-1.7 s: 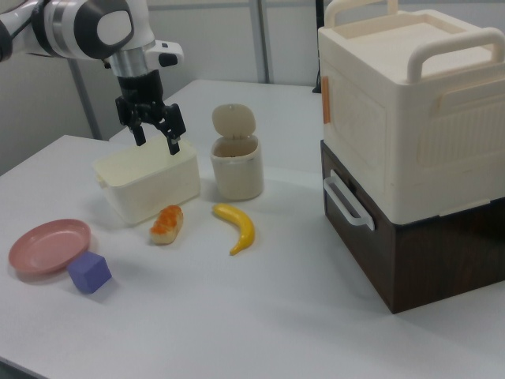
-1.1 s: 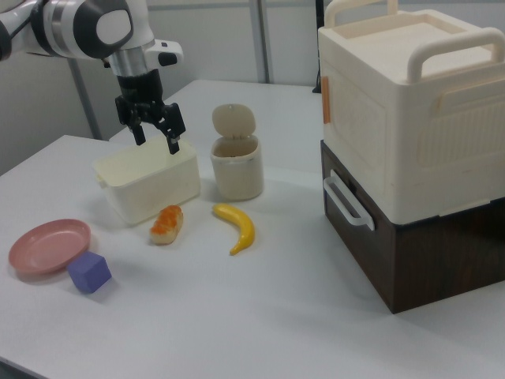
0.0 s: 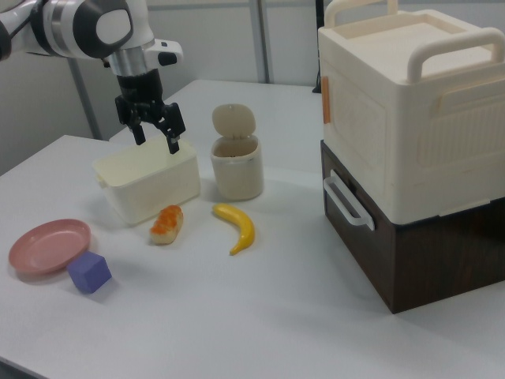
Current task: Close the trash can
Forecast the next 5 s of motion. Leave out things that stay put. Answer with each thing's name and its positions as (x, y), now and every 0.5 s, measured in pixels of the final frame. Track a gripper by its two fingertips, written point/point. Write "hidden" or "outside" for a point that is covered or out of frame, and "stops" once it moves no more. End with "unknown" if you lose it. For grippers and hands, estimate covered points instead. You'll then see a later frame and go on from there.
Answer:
small cream trash can with hinged lid: (237, 156) (237, 156) (237, 156) (237, 156) (238, 153) (239, 151) (244, 152) (248, 152) (250, 151) (253, 150) (254, 151)
gripper: (175, 151)/(144, 143) (176, 150)/(145, 142) (193, 105)/(181, 102) (204, 85)/(202, 85) (234, 92)/(232, 92) (243, 108)/(242, 108) (244, 106)/(243, 106) (250, 119)/(249, 119) (251, 120)/(250, 120) (250, 121)/(249, 121) (254, 129)/(252, 129)

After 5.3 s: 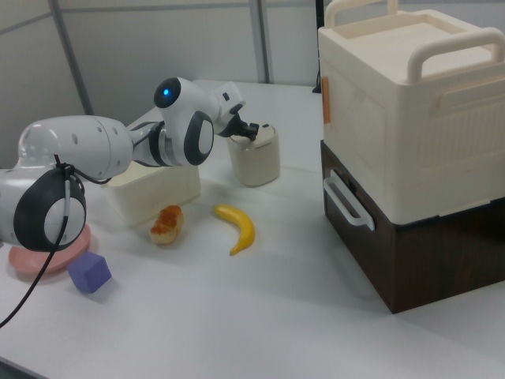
gripper: (255, 136)/(254, 136) (255, 137)/(254, 137) (256, 135)/(254, 135) (258, 133)/(256, 133) (257, 129)/(256, 129) (257, 135)/(255, 135) (257, 135)/(255, 135) (255, 131)/(254, 131) (250, 125)/(249, 124) (247, 127)/(245, 126) (246, 132)/(245, 131)

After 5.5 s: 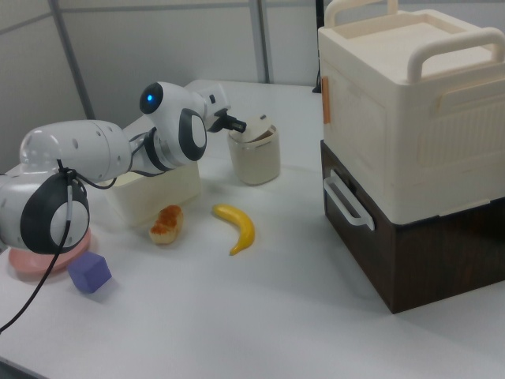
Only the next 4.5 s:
gripper: (245, 127)/(243, 126) (241, 109)/(239, 108) (246, 112)/(244, 111) (249, 120)/(247, 119) (230, 116)/(229, 115) (211, 120)/(206, 117) (183, 134)/(159, 129) (175, 143)/(146, 138) (167, 148)/(137, 141) unknown

